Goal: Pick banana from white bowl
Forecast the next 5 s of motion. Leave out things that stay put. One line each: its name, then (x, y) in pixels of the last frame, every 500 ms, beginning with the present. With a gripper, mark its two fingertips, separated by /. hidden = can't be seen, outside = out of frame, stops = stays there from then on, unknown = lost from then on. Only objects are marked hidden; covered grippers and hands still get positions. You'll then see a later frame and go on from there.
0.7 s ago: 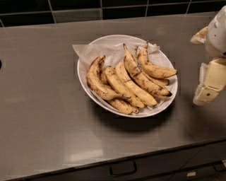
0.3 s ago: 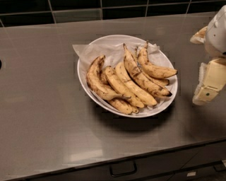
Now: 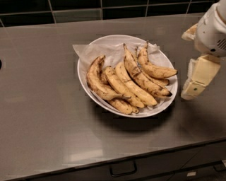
robot gripper: (185, 97)/(183, 37) (168, 87)/(169, 33) (155, 81)/(158, 39) (148, 80)/(151, 44) (145, 84)/(149, 39) (137, 83)/(142, 44) (134, 82)/(143, 47) (134, 83)/(147, 49) (132, 82)/(146, 50) (127, 79)/(142, 50) (126, 77)/(139, 50)

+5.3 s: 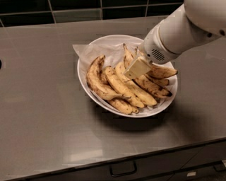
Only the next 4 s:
long brown-spotted banana: (143, 76) (143, 76) (143, 76) (143, 76) (143, 76) (142, 76) (142, 76) (142, 75) (141, 70)
robot gripper: (127, 77)/(138, 51) (128, 76)/(138, 52) (129, 76)/(138, 53) (127, 75)/(137, 54) (124, 74)/(136, 57) (125, 74)/(135, 59) (126, 74)/(134, 62) (125, 71)/(134, 59) (127, 65)/(136, 51)

